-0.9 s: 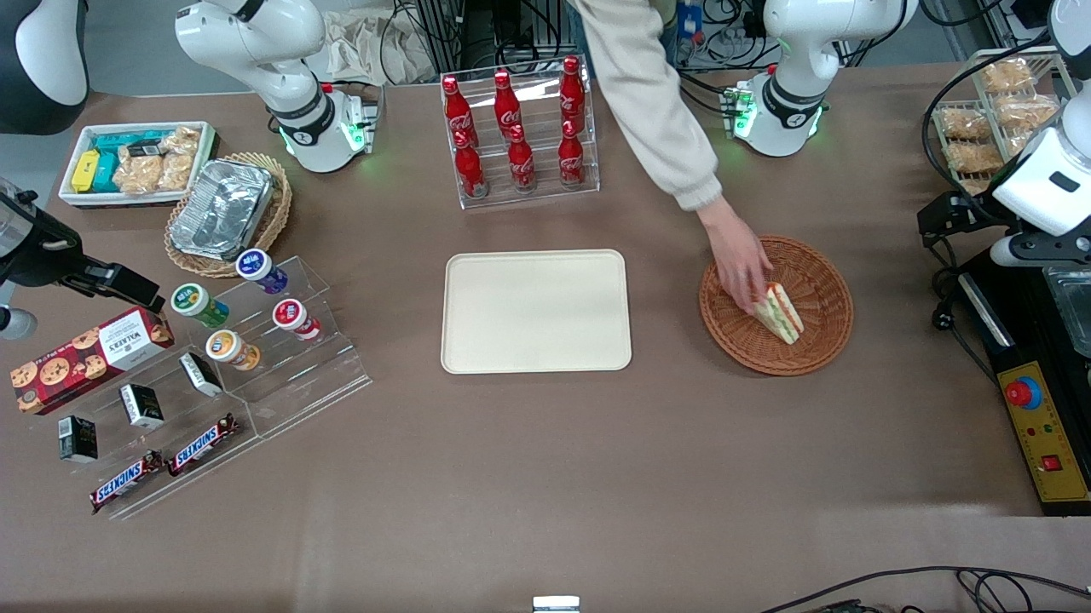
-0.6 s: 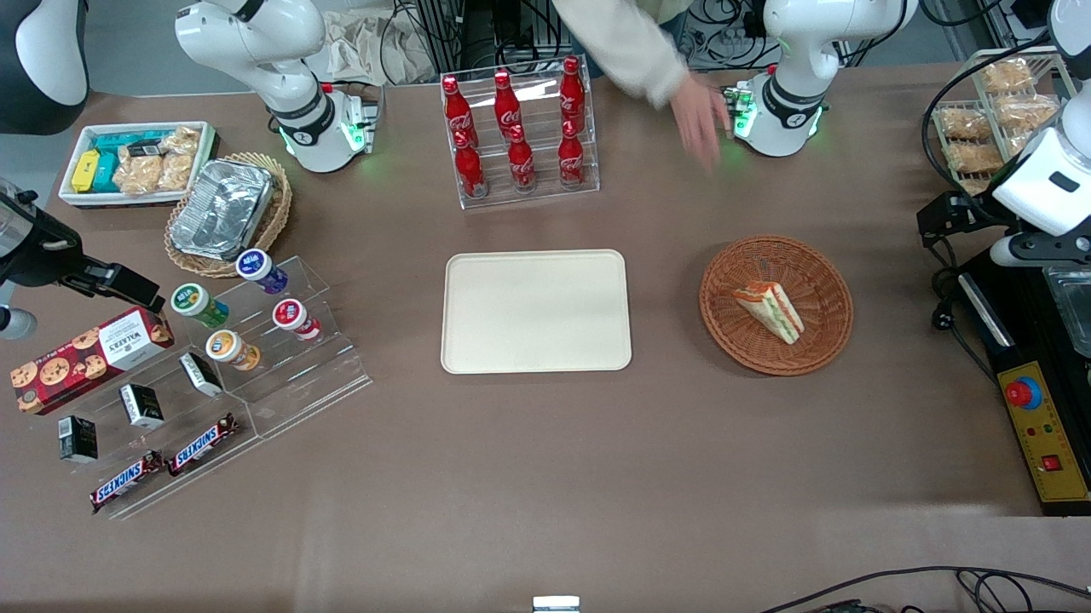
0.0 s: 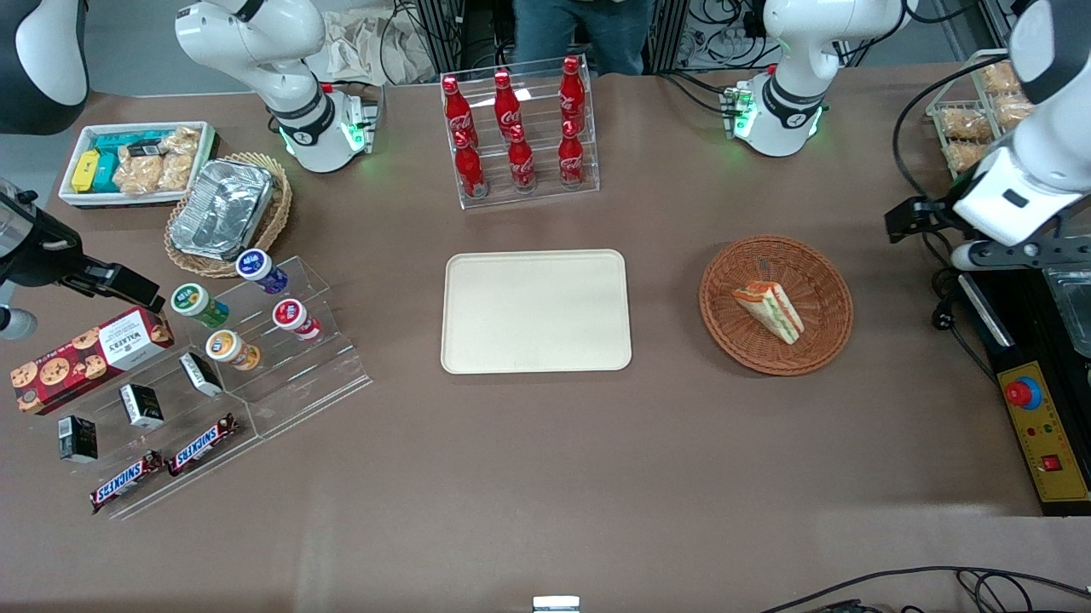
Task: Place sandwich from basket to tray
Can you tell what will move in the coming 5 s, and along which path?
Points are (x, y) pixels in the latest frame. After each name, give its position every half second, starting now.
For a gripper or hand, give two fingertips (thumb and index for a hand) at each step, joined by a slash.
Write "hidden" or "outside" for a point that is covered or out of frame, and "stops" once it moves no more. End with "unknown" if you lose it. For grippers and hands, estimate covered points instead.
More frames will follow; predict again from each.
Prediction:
wrapped triangular sandwich: (771, 310) (771, 310) (771, 310) (771, 310) (771, 310) (771, 310) (780, 310) (790, 310) (790, 292) (788, 272) (713, 281)
human hand: outside (392, 25)/(387, 37) (456, 23)/(450, 37) (521, 21)/(514, 36) (466, 22)/(461, 37) (388, 24)/(385, 38) (409, 29)/(406, 43) (430, 33)/(427, 49) (465, 25)/(460, 41) (502, 15)/(495, 31) (423, 22)/(420, 36)
gripper: (892, 238)/(959, 234) (840, 254)/(889, 236) (792, 295)/(831, 265) (775, 313)/(809, 282) (767, 318)/(800, 287) (754, 317)/(784, 288) (756, 312)/(769, 300) (782, 306)/(792, 296) (819, 273)/(828, 267) (795, 254)/(805, 249) (696, 251)/(705, 249)

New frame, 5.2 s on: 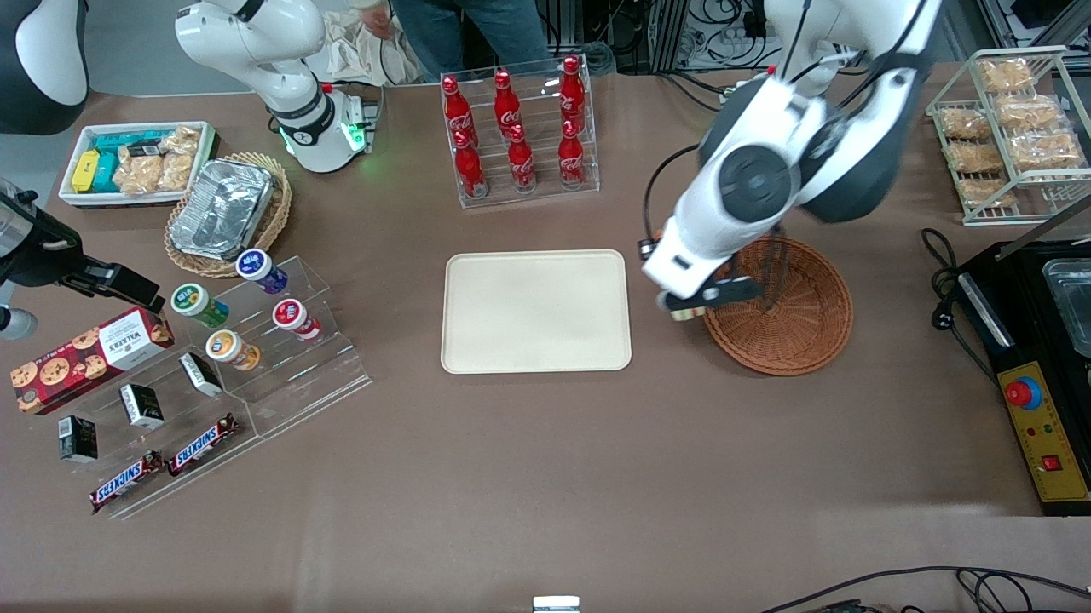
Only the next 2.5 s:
wrapped triangular sandwich: (684, 286) (617, 313) (602, 325) stops
human hand: (390, 26)/(389, 39) (380, 14)/(379, 26) (434, 35)/(429, 50) (522, 28)/(515, 45) (457, 34)/(451, 50) (346, 27)/(343, 41)
gripper: (667, 259)/(676, 258) (612, 290)/(619, 290) (599, 306)/(606, 306) (592, 306)/(626, 306) (692, 284)/(746, 289) (808, 267)/(872, 275)

